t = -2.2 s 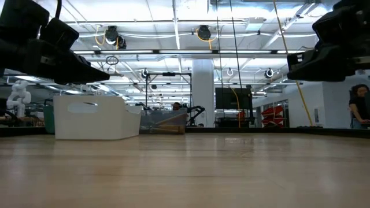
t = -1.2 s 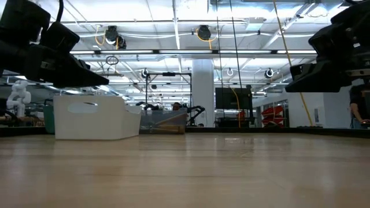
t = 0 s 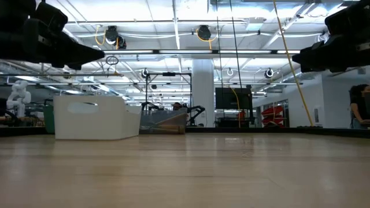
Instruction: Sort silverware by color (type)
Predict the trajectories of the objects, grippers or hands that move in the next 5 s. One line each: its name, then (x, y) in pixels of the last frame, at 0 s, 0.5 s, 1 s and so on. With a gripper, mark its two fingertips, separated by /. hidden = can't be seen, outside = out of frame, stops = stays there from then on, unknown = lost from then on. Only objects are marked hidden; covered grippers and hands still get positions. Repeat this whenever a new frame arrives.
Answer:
robot's left gripper: (105, 55)/(105, 55) (95, 53)/(95, 53) (88, 46)/(88, 46) (89, 52)/(89, 52) (90, 52)/(90, 52) (90, 53)/(90, 53) (89, 52)/(89, 52) (84, 47)/(84, 47) stops
robot's right gripper: (296, 69)/(296, 69) (299, 69)/(299, 69) (299, 69)/(299, 69) (299, 68)/(299, 68) (299, 69)/(299, 69) (299, 68)/(299, 68) (298, 68)/(298, 68) (298, 68)/(298, 68) (298, 67)/(298, 67) (301, 64)/(301, 64) (296, 54)/(296, 54)

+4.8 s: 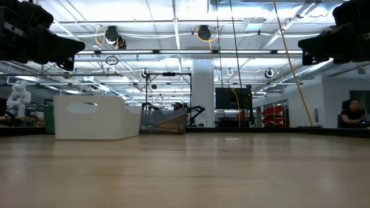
robot's right gripper: (302, 50)/(302, 50) (296, 54)/(296, 54) (294, 44)/(294, 44) stops

